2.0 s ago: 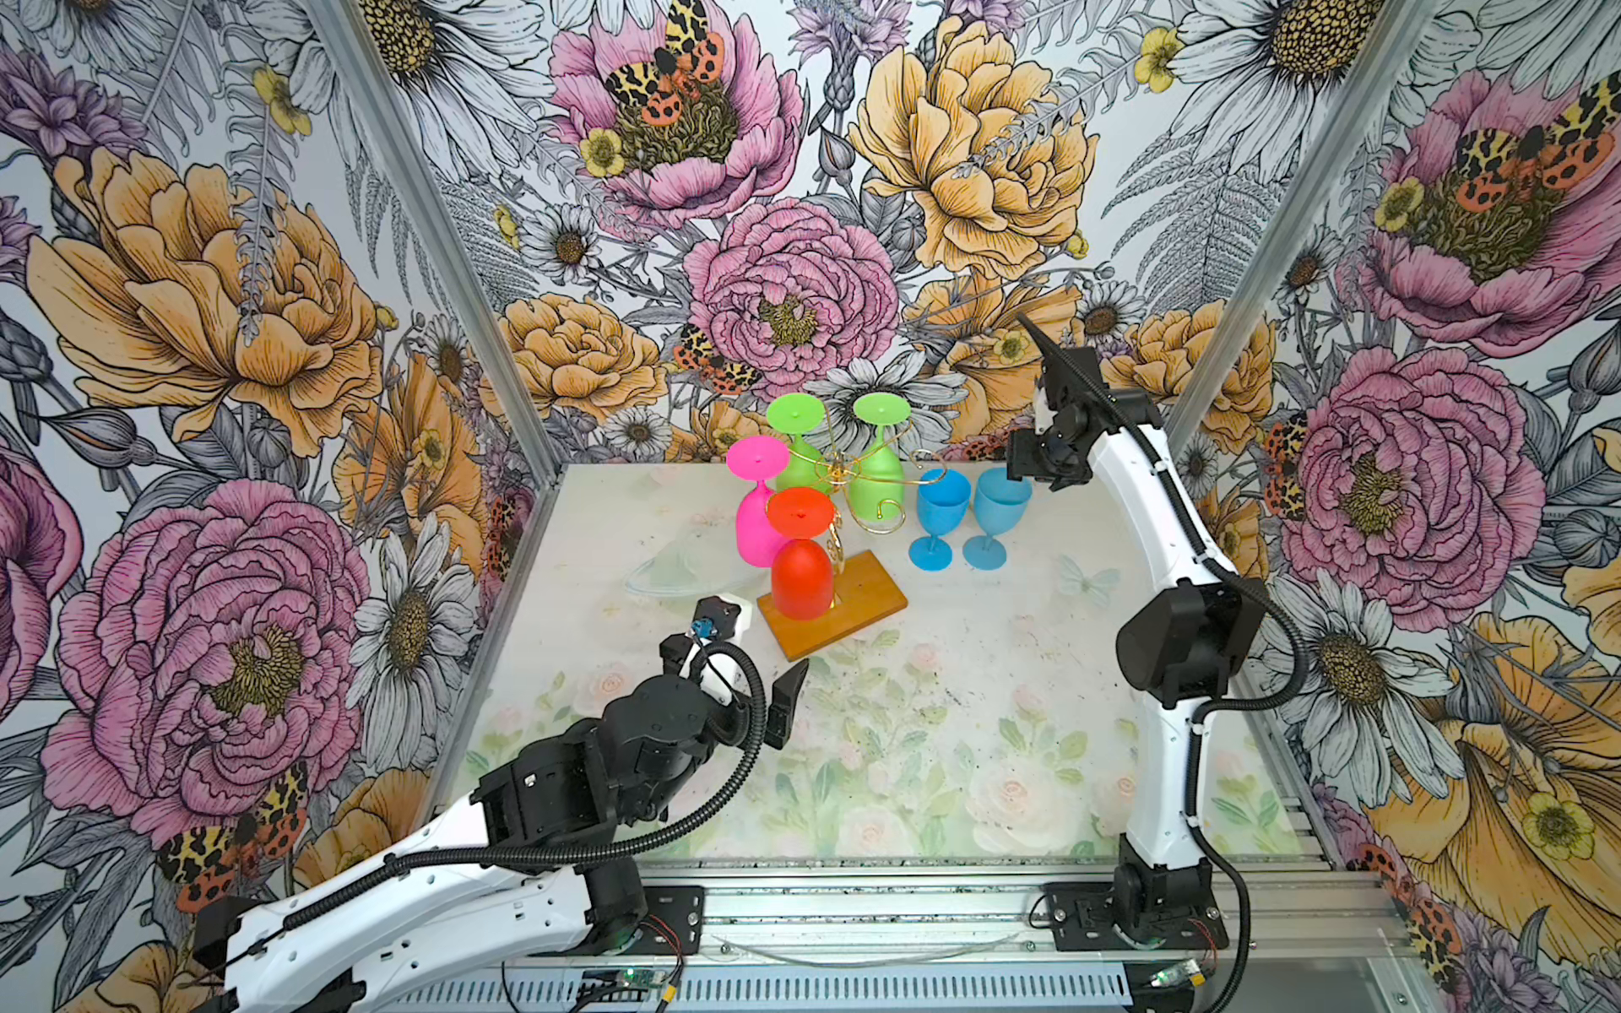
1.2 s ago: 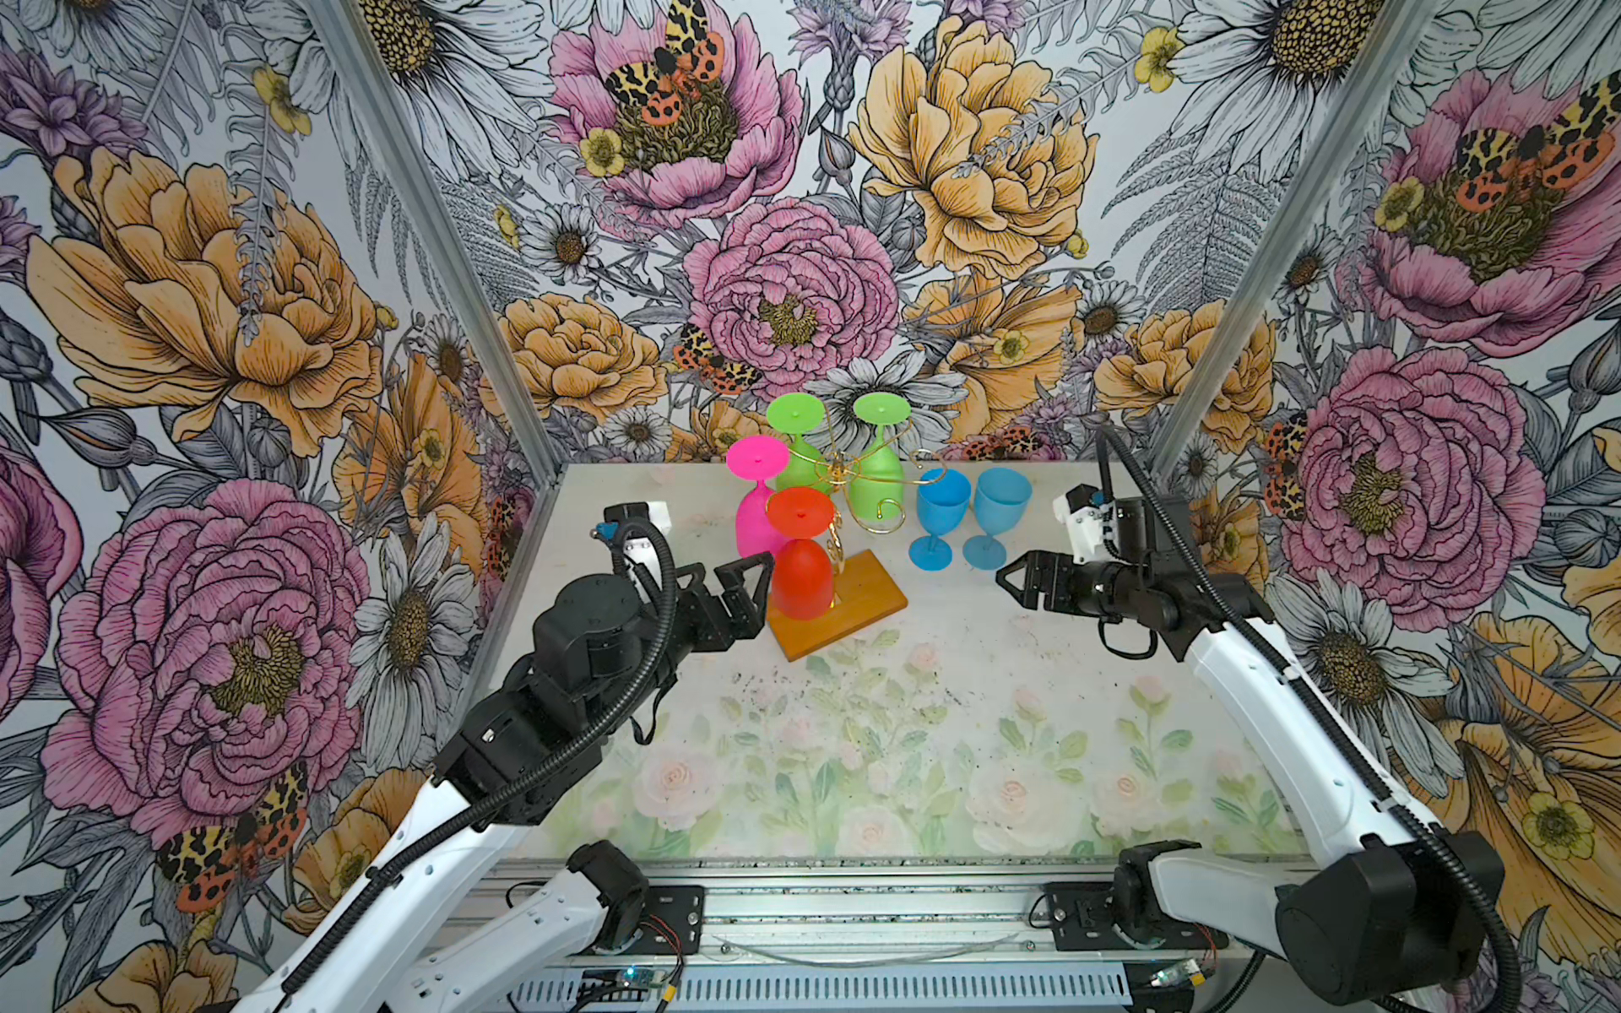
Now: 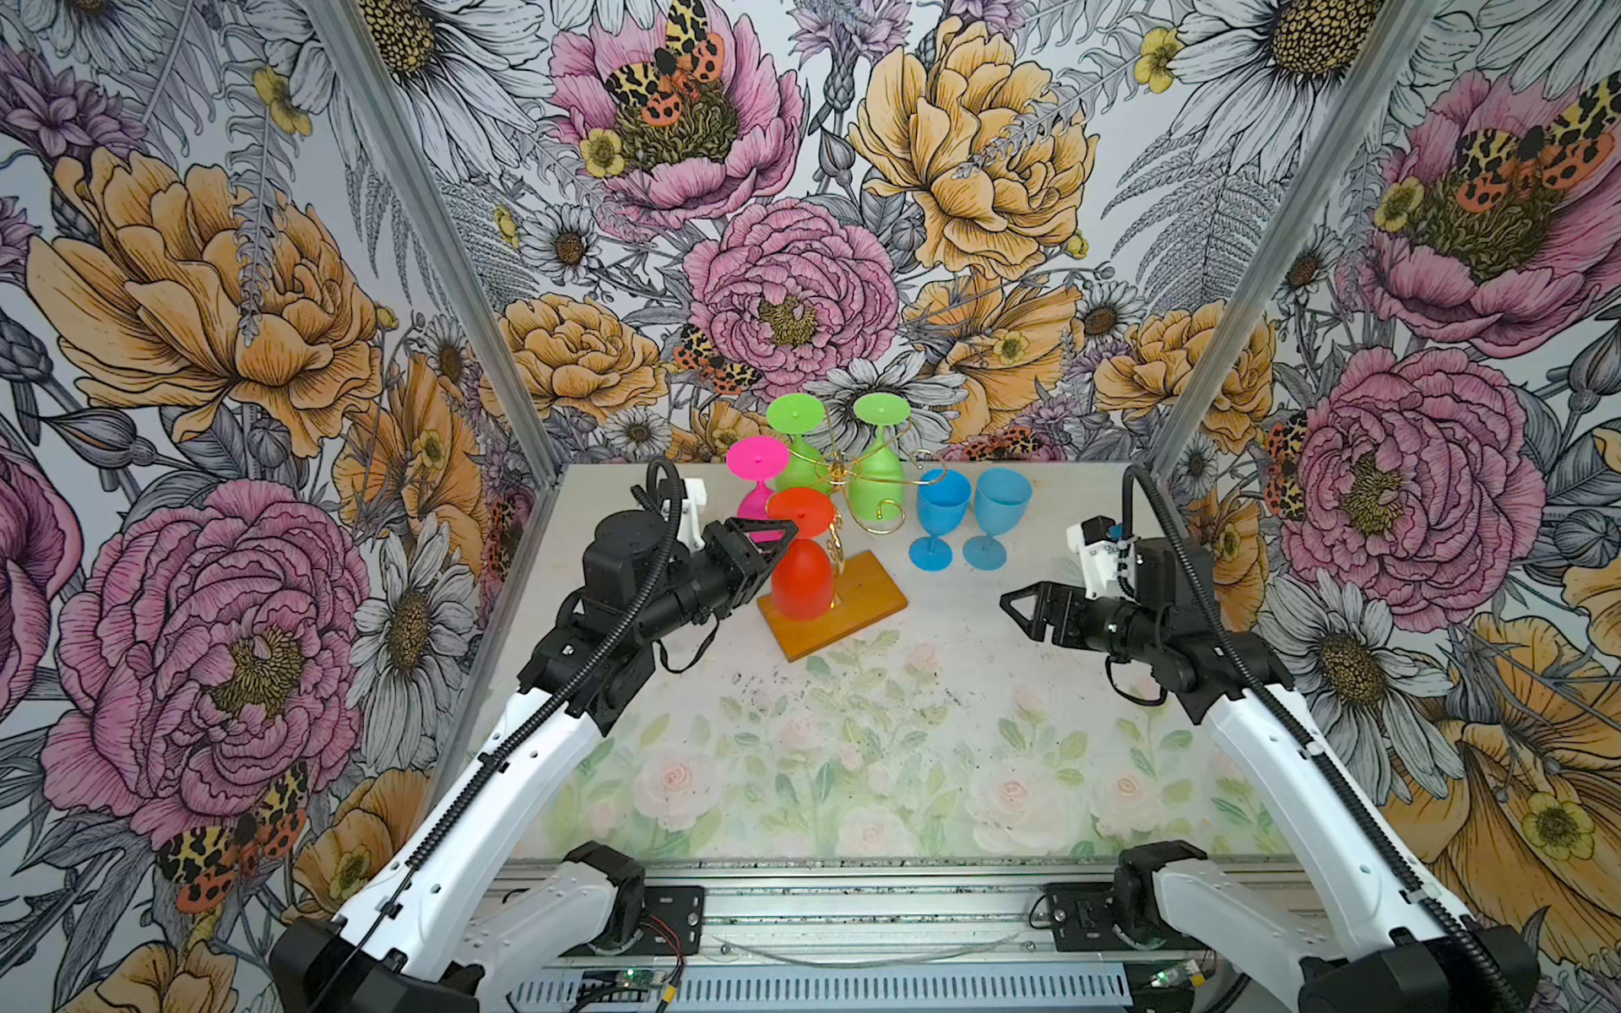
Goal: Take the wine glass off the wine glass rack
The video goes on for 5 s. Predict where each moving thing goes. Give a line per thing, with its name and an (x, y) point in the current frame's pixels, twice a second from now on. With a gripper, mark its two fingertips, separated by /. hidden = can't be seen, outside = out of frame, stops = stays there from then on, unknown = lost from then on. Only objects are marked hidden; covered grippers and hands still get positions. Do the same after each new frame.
red wine glass: (803, 557) (802, 547) (801, 536) (800, 536) (790, 539) (775, 537) (778, 534) (789, 540) (802, 546) (818, 572) (840, 620)
robot's left gripper: (785, 543)/(794, 527) (789, 534)/(793, 525) (791, 531)/(792, 529) (789, 531)/(790, 530) (778, 533)/(779, 532) (761, 532)/(762, 531) (769, 523)/(769, 521) (784, 517)/(785, 516) (801, 530)/(802, 529) (804, 571)/(805, 570) (834, 656)/(834, 656)
robot's right gripper: (1002, 600)/(1043, 607) (1001, 602)/(1041, 610) (1000, 605)/(1039, 613) (999, 604)/(1038, 613) (999, 604)/(1036, 614) (998, 605)/(1036, 615) (998, 608)/(1035, 618) (997, 608)/(1035, 618) (996, 610)/(1034, 620) (994, 608)/(1030, 619) (977, 619)/(1008, 630)

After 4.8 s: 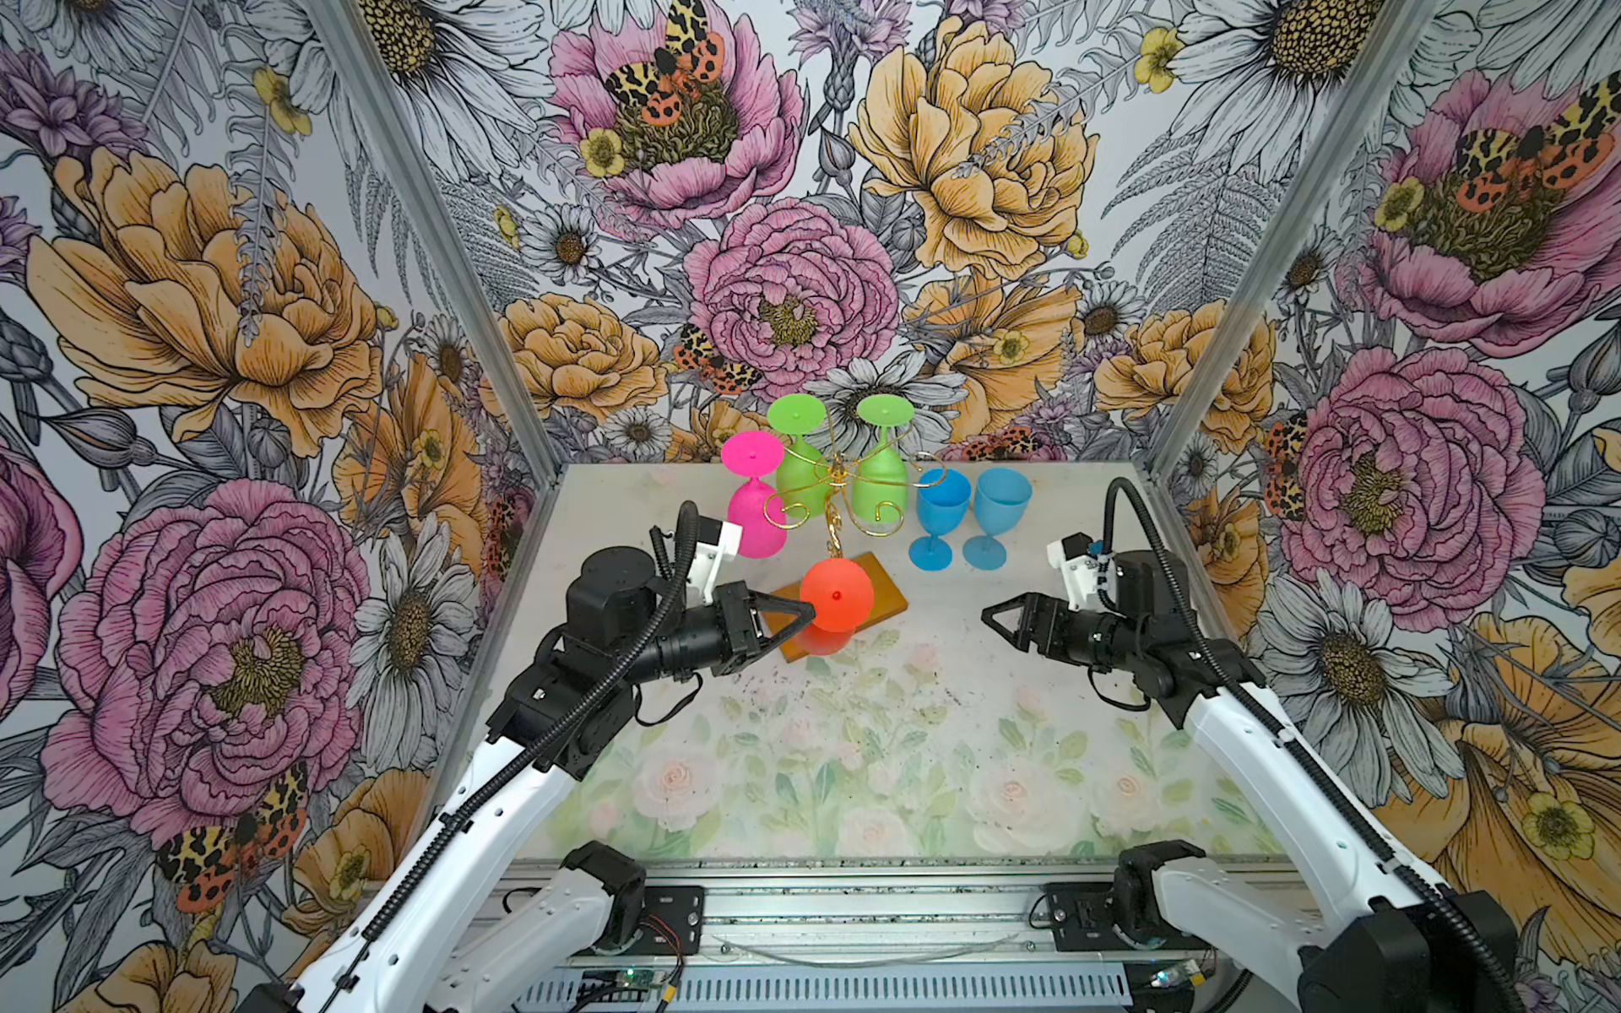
red wine glass: (828, 605) (858, 641) (912, 679) (908, 688) (900, 677) (897, 666) (899, 666) (927, 633) (960, 585) (963, 562) (950, 564)
robot's left gripper: (813, 613)/(813, 613) (851, 692)/(852, 693) (896, 778)/(896, 780) (857, 766)/(857, 768) (831, 746)/(831, 747) (832, 727)/(832, 728) (830, 726)/(827, 729) (852, 715)/(835, 753) (826, 653)/(885, 704) (712, 609)/(790, 615) (656, 619)/(729, 609)
robot's right gripper: (983, 615)/(1016, 625) (966, 621)/(995, 633) (961, 599)/(987, 611) (958, 608)/(981, 621) (941, 630)/(961, 639) (935, 644)/(948, 649) (943, 648)/(944, 648) (970, 619)/(971, 619) (1001, 568)/(1002, 568) (999, 543)/(1000, 543) (983, 542)/(984, 542)

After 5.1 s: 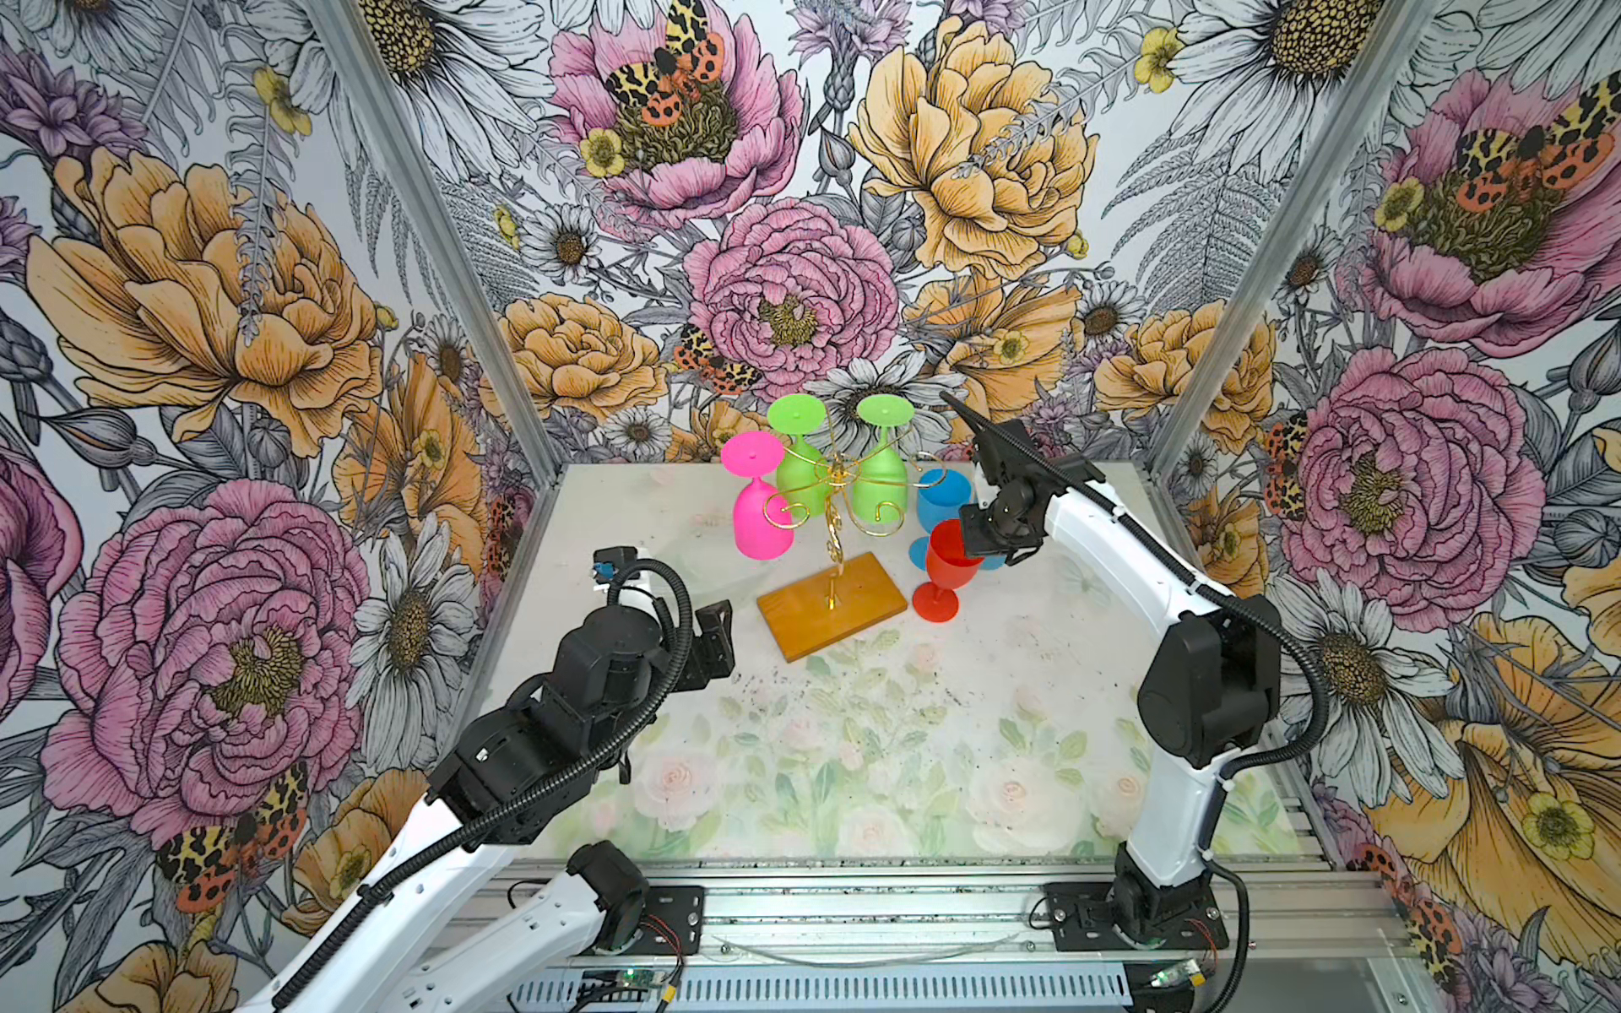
robot's left gripper: (655, 617)/(729, 607) (650, 611)/(720, 595) (657, 612)/(725, 595) (660, 583)/(724, 562) (665, 535)/(713, 508) (706, 482)/(729, 458) (722, 469)/(736, 449) (729, 461)/(738, 448) (733, 456)/(737, 449) stops
robot's right gripper: (981, 543)/(982, 543) (975, 539)/(976, 538) (966, 537)/(979, 536) (956, 523)/(996, 520) (978, 545)/(1032, 544) (989, 606)/(1038, 604) (985, 619)/(1031, 618) stops

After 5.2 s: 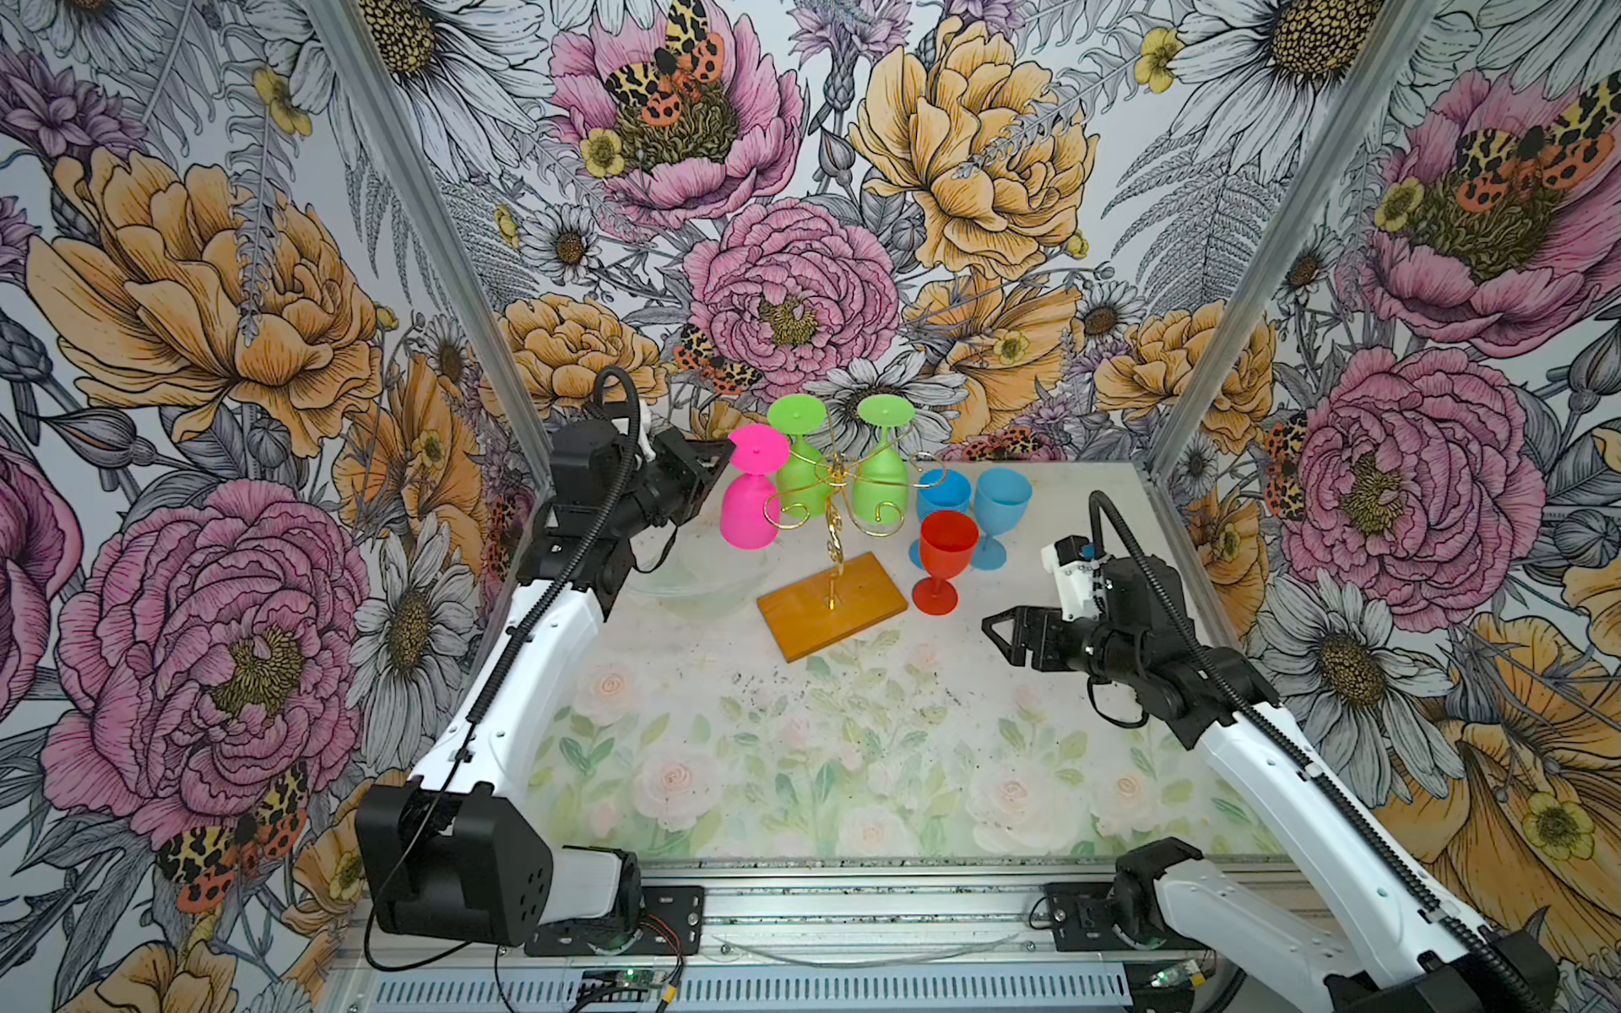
pink wine glass: (752, 489) (751, 489) (747, 489) (754, 487) (762, 494) (763, 503) (740, 525) (712, 565) (793, 625) (873, 686) (927, 718)
robot's left gripper: (731, 446)/(732, 444) (724, 443)/(725, 442) (725, 443)/(726, 441) (729, 431)/(730, 430) (745, 447)/(746, 446) (750, 453)/(751, 452) (736, 470)/(736, 468) (700, 528)/(701, 527) (759, 650)/(761, 650) (898, 773)/(899, 775) (936, 814)/(935, 816)
robot's right gripper: (985, 624)/(1029, 626) (984, 626)/(1027, 628) (985, 627)/(1028, 629) (985, 629)/(1027, 632) (984, 630)/(1027, 633) (984, 631)/(1025, 635) (982, 629)/(1024, 634) (980, 630)/(1019, 635) (972, 637)/(1010, 643) stops

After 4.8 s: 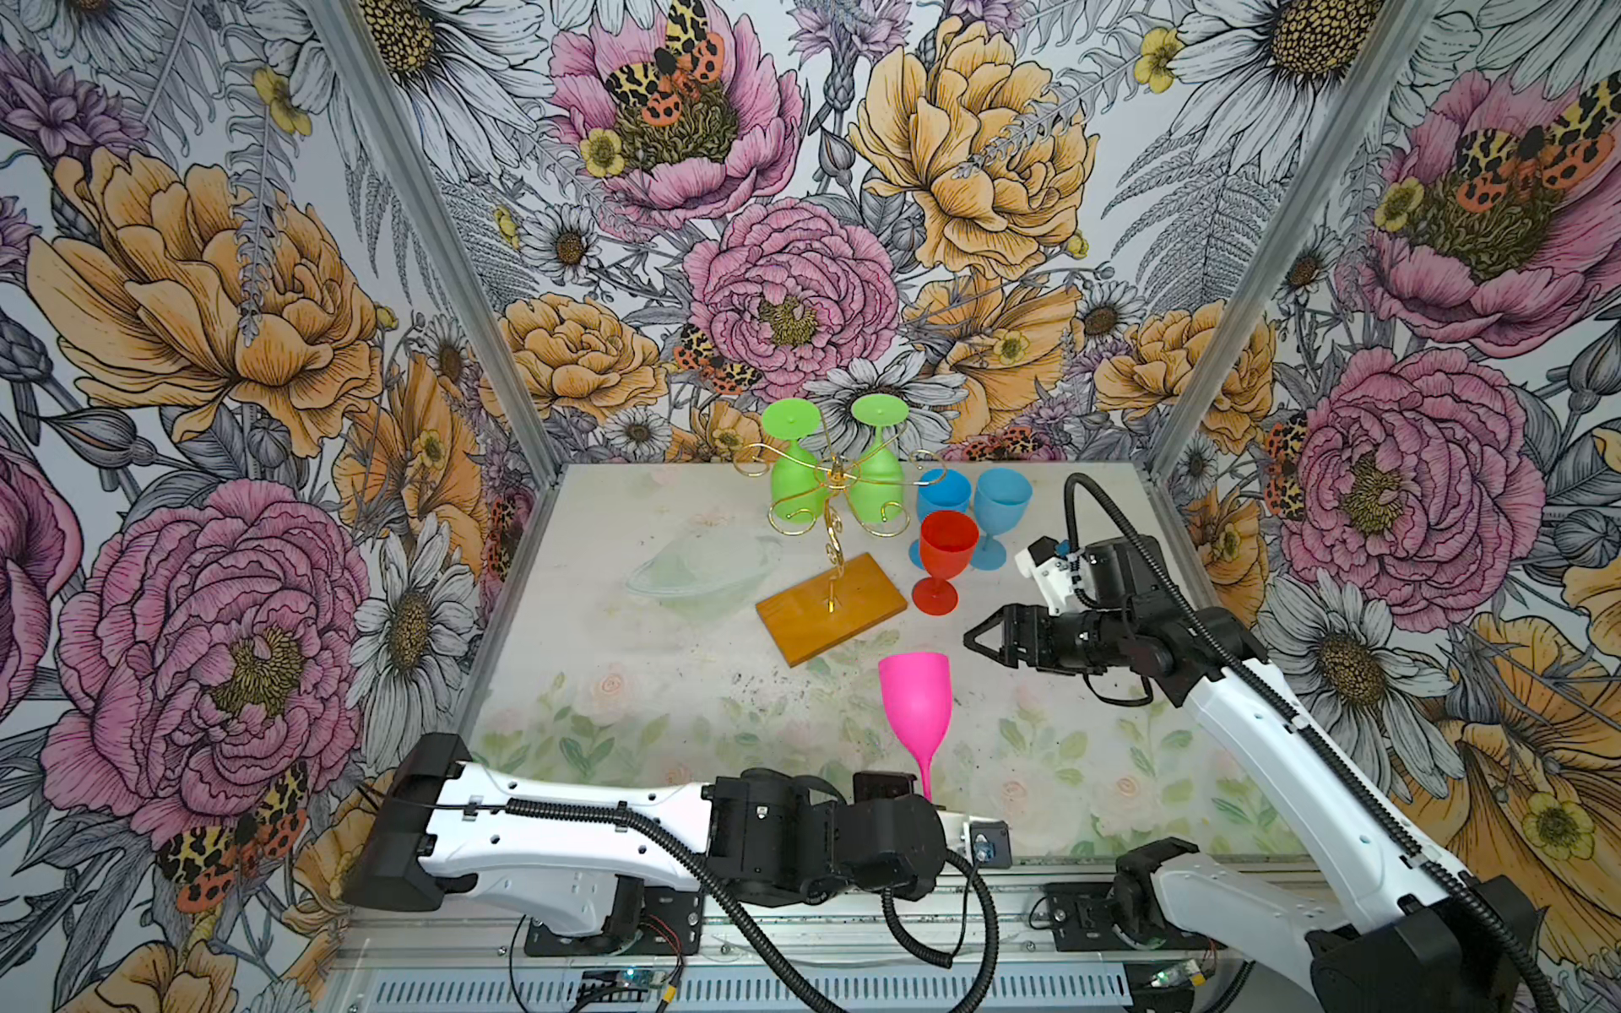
pink wine glass: (922, 722) (935, 711) (933, 701) (927, 691) (922, 681) (937, 666) (990, 613) (1016, 577) (1006, 562) (998, 555) (995, 552)
robot's left gripper: (940, 809)/(940, 811) (914, 805)/(914, 806) (894, 767)/(893, 768) (887, 757)/(885, 758) (881, 755)/(876, 759) (896, 736)/(877, 769) (815, 650)/(871, 695) (691, 629)/(769, 643) (668, 615)/(739, 612) (665, 593)/(729, 581) (663, 586)/(725, 570)
robot's right gripper: (967, 639)/(1003, 646) (964, 627)/(992, 634) (963, 644)/(981, 649) (958, 657)/(968, 659) (963, 662)/(964, 662) (980, 648)/(981, 648) (1035, 594)/(1036, 594) (1054, 558)/(1055, 558) (1042, 539)/(1043, 539) (1033, 531)/(1034, 531) (1028, 530)/(1030, 530)

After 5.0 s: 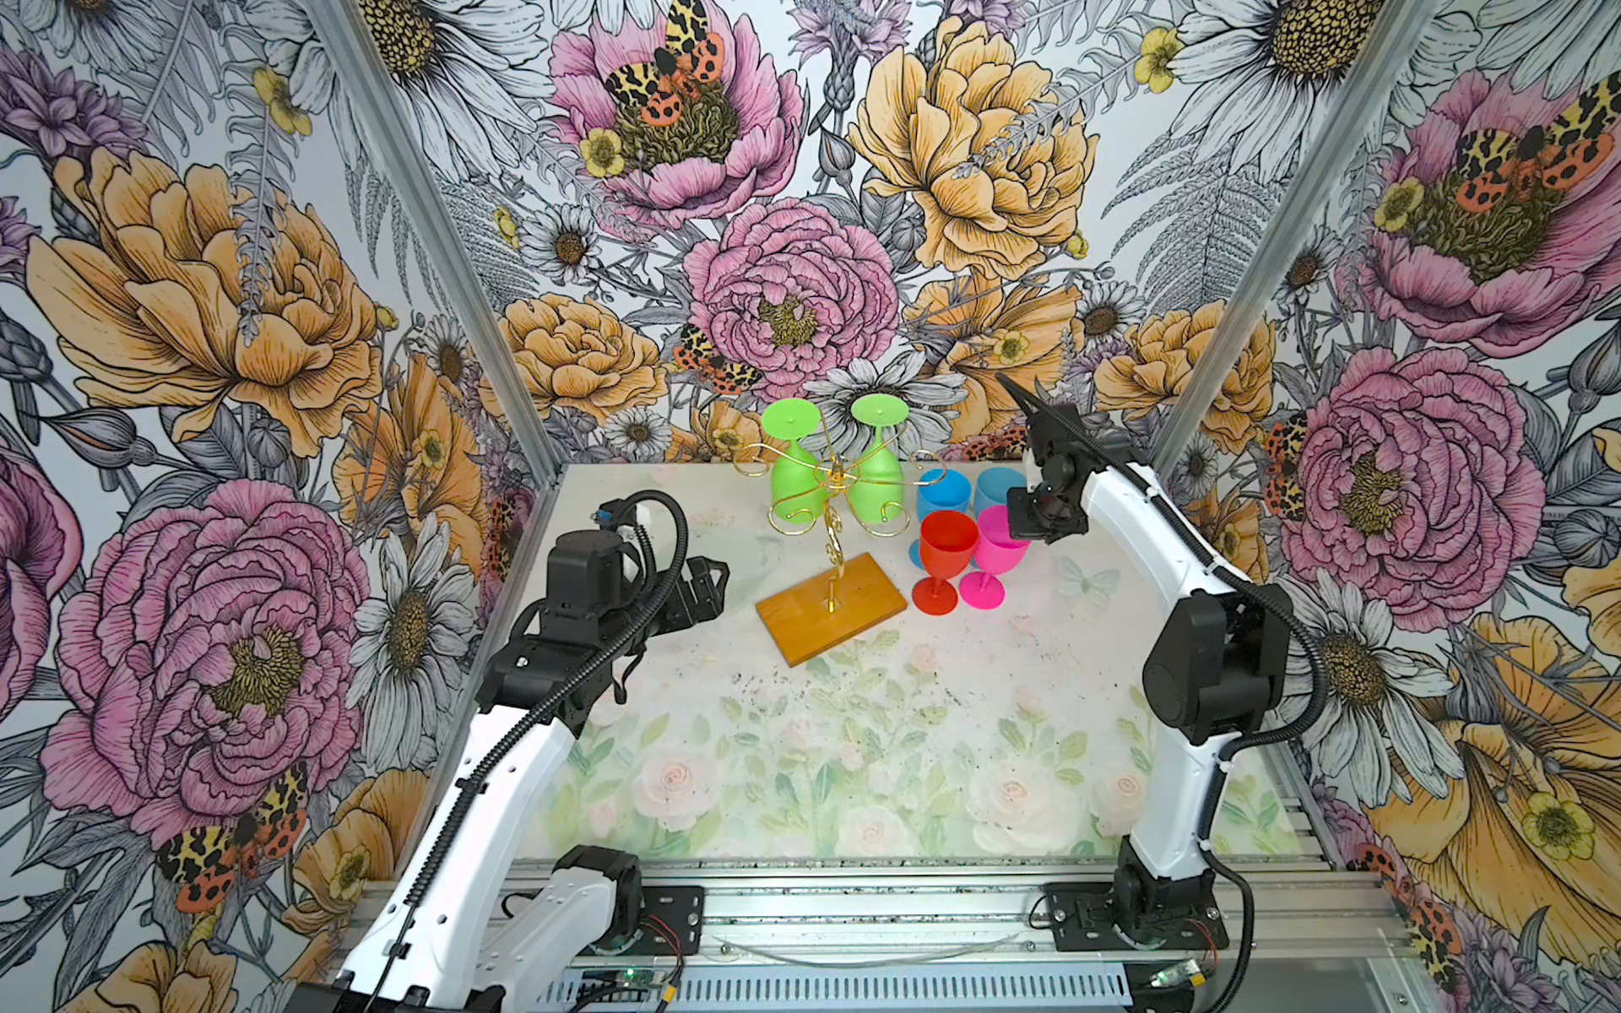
robot's left gripper: (663, 586)/(725, 570) (661, 574)/(722, 556) (653, 548)/(711, 525) (660, 486)/(709, 458) (673, 464)/(713, 434) (668, 506)/(711, 484) (681, 555)/(725, 545) (682, 564)/(726, 559) stops
robot's right gripper: (1028, 530)/(1030, 530) (1024, 530)/(1028, 530) (1015, 524)/(1040, 524) (1029, 501)/(1086, 503) (995, 468)/(1024, 476) (936, 391)/(949, 408) (896, 389)/(907, 405) (892, 397)/(901, 411) (890, 401)/(895, 409) stops

